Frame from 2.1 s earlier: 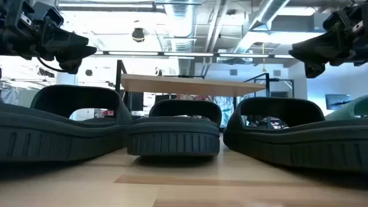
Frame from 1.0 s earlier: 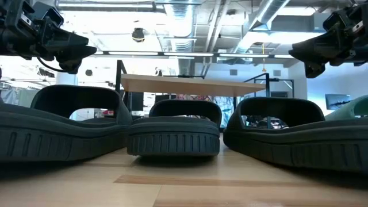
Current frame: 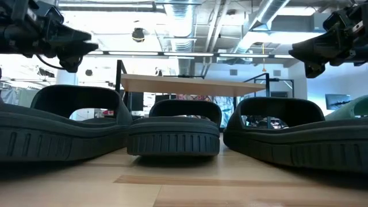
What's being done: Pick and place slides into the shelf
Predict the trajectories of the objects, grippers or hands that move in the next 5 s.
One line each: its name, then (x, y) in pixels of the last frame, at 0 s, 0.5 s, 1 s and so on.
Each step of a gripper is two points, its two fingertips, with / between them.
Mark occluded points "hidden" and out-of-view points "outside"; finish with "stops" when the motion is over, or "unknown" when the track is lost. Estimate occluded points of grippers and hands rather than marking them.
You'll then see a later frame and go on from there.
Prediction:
robot's left gripper: (98, 45)/(93, 37) (94, 11)/outside outside outside outside outside outside outside outside outside outside
robot's right gripper: (292, 48)/(288, 52) (292, 40)/(288, 46) (297, 5)/(292, 14) outside outside outside outside outside outside outside outside

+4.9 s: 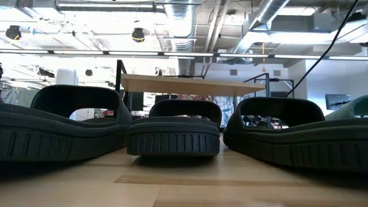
mint green slide sandal: hidden hidden hidden (355, 64) (326, 32) (291, 27) (249, 37) (227, 51) (218, 62) (213, 68) (212, 68)
robot's right gripper: outside outside outside outside (310, 20)/(310, 20) (273, 22)/(273, 22) (236, 29)/(236, 29) (215, 48)/(215, 48) (207, 62)/(207, 62) (207, 62)/(207, 62) (204, 65)/(204, 65)

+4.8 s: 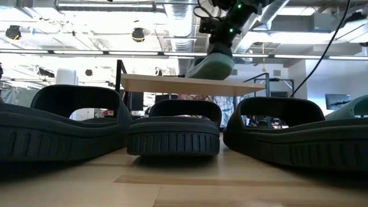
mint green slide sandal: (210, 67) (213, 70) (215, 71) stops
robot's right gripper: (204, 63)/(204, 63) (205, 65)/(205, 65) (207, 67)/(207, 67) (207, 68)/(207, 67) (207, 68)/(206, 66) (207, 69)/(206, 67) (208, 71)/(208, 69) (209, 65)/(208, 63) (230, 56)/(228, 55) (266, 21)/(264, 22) outside

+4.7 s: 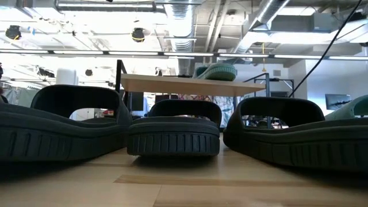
mint green slide sandal: (358, 118) (358, 118) (358, 118) (358, 118) (358, 118) (356, 96) (354, 73) (328, 36) (275, 17) (226, 15) (198, 26)
robot's right gripper: outside/(282, 1) outside outside outside outside/(367, 90) outside/(367, 108) (360, 65)/(359, 65) (311, 31)/(311, 31) (262, 16)/(262, 16) (215, 12)/(215, 12) (189, 25)/(189, 25)

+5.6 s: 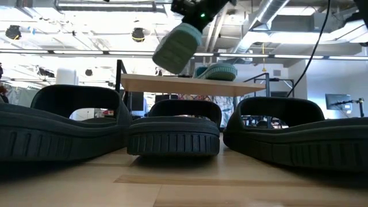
mint green slide sandal: (177, 48) (179, 56) (178, 62) (179, 63) (180, 64) (181, 65) (181, 66) (180, 64) (179, 63) (181, 62) (185, 62)
robot's right gripper: (172, 47)/(172, 47) (175, 55)/(175, 55) (173, 63)/(173, 63) (174, 64)/(175, 64) (174, 65)/(174, 64) (175, 67)/(175, 66) (175, 68)/(175, 67) (178, 68)/(178, 67) (179, 67)/(179, 67) (182, 66)/(182, 66) (180, 64)/(180, 64)

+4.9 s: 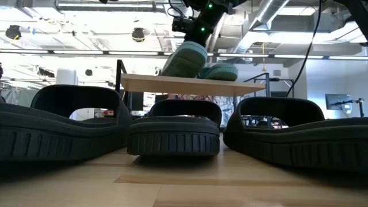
mint green slide sandal: (185, 62) (185, 62) (186, 64) (185, 66) (183, 66) (181, 68) (181, 68) (183, 69) (186, 71) stops
robot's right gripper: (180, 63)/(180, 63) (180, 65)/(180, 64) (180, 67)/(180, 66) (179, 67)/(180, 66) (179, 68)/(180, 67) (178, 69)/(181, 68) (182, 71)/(184, 69) (186, 72)/(188, 70) (185, 67)/(187, 64) stops

